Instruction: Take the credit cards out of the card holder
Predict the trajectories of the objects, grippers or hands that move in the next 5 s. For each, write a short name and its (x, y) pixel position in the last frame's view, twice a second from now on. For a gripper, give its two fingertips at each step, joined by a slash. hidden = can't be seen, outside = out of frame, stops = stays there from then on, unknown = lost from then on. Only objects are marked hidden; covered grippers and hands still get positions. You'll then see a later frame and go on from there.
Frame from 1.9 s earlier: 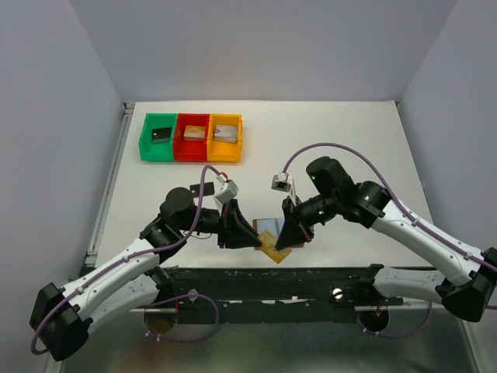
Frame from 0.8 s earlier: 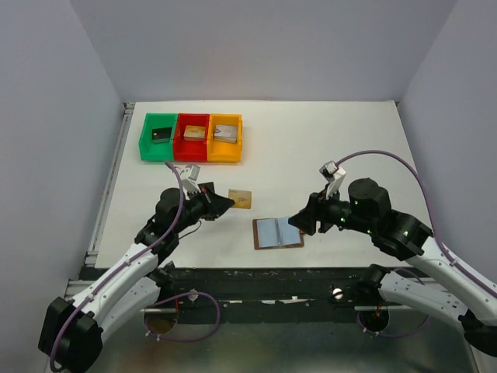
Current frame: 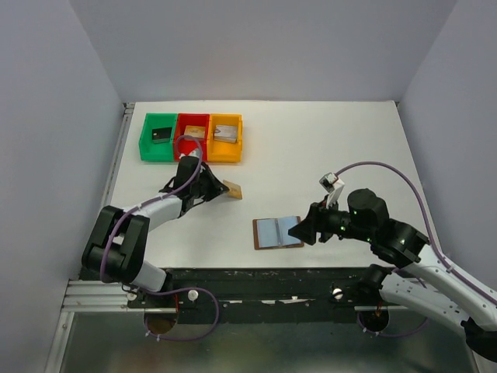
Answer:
robot's left gripper: (228, 188)/(228, 188) (230, 185)/(230, 185) (224, 188)/(228, 186) (215, 187)/(223, 183) (239, 203)/(247, 202) (253, 225)/(260, 225) (273, 224)/(277, 224) (275, 233)/(275, 233) stops
robot's right gripper: (289, 231)/(298, 225) (290, 233)/(299, 227) (288, 233)/(298, 228) (290, 229)/(301, 224) (301, 230)/(316, 229) (303, 236)/(317, 238) (303, 237)/(317, 239) (304, 232)/(318, 234) (307, 223)/(320, 227) (298, 220)/(310, 221) (297, 219)/(305, 220)

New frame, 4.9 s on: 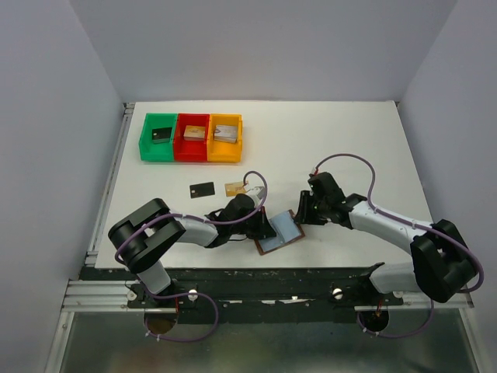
robot's left gripper: (275, 234)/(275, 234) (275, 235)/(275, 235) (274, 235)/(274, 235) (273, 235)/(273, 235) (265, 230)/(266, 230) (256, 231)/(264, 231) (255, 234)/(264, 234) (248, 240)/(258, 239) (254, 239)/(259, 239) (255, 239)/(255, 239) (250, 229)/(250, 229)
robot's right gripper: (296, 220)/(304, 220) (299, 217)/(305, 218) (302, 217)/(305, 217) (304, 216)/(304, 216) (304, 224)/(304, 224) (305, 224)/(305, 224) (304, 226)/(304, 226) (304, 226)/(304, 226) (302, 227)/(302, 227) (302, 226)/(303, 226) (297, 228)/(303, 228)

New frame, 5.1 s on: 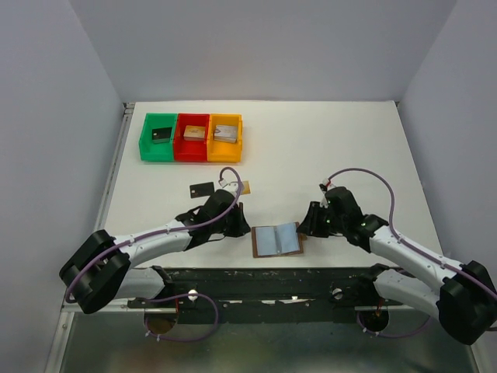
robot's left gripper: (251, 229)/(251, 229) (280, 222)/(280, 222) (285, 227)/(285, 227) (282, 231)/(282, 231) (272, 229)/(277, 230) (258, 233)/(268, 233) (256, 235)/(267, 235) (250, 236)/(263, 236) (251, 235)/(263, 235) (250, 234)/(262, 234) (254, 236)/(264, 236)
robot's right gripper: (298, 230)/(304, 230) (299, 232)/(308, 233) (306, 235)/(311, 235) (308, 239)/(309, 239) (303, 226)/(303, 226) (301, 231)/(301, 231) stops

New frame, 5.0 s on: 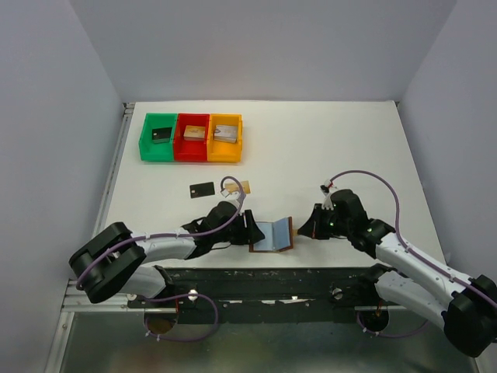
brown card holder with blue sleeves: (271, 235) (272, 236) (272, 234) (273, 234) (273, 234) (274, 234) (276, 234) (277, 235) (281, 235) stops
robot's left gripper: (254, 236)/(264, 236) (263, 234)/(272, 235) (270, 230)/(278, 231) (279, 223)/(288, 226) (287, 227)/(295, 230) (275, 229)/(285, 231) (259, 231)/(271, 232) (256, 234)/(268, 235) (263, 235)/(272, 236) (272, 233)/(281, 235) (283, 231)/(290, 234)
robot's right gripper: (300, 231)/(300, 231) (299, 231)/(299, 231) (300, 232)/(300, 232) (302, 232)/(302, 232) (303, 233)/(303, 233) (306, 234)/(306, 234) (308, 238)/(308, 238) stops

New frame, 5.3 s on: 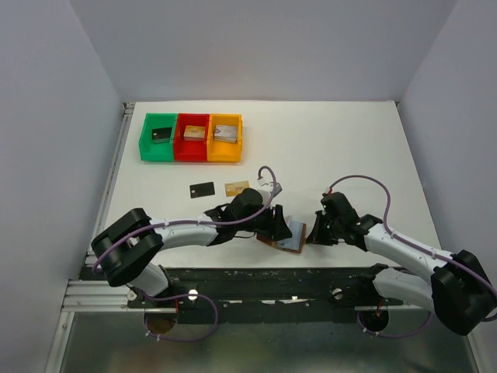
robot's left gripper: (284, 231)/(292, 235) (271, 232)/(280, 234) (263, 222)/(273, 224) (279, 220)/(290, 224) (280, 228)/(291, 232) (280, 229)/(291, 234) (273, 226)/(284, 231) (258, 224)/(270, 228) (256, 224)/(268, 227) (276, 223)/(286, 227) (293, 228)/(302, 233)
robot's right gripper: (309, 240)/(309, 240) (309, 237)/(309, 237) (306, 232)/(306, 232) stops

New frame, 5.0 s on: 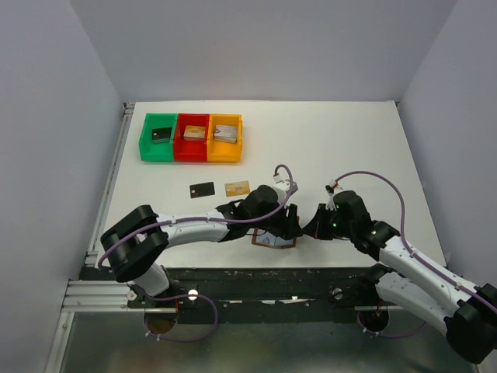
brown card holder with blue sleeves: (276, 232) (282, 233) (288, 234) stops
robot's left gripper: (293, 228)/(302, 233) (270, 216)/(280, 220) (264, 218)/(273, 220) (270, 215)/(277, 217) (278, 222)/(283, 223) (273, 228)/(277, 229) (269, 230)/(273, 231) (270, 225)/(274, 225) (273, 228)/(273, 228) stops
robot's right gripper: (303, 231)/(303, 231) (309, 233)/(309, 233) (312, 224)/(321, 226) (298, 225)/(298, 225) (288, 233)/(290, 233) (287, 236)/(289, 236) (290, 235)/(293, 236) (287, 228)/(290, 229) (283, 231)/(286, 231) (284, 234)/(287, 235) (284, 234)/(287, 235)

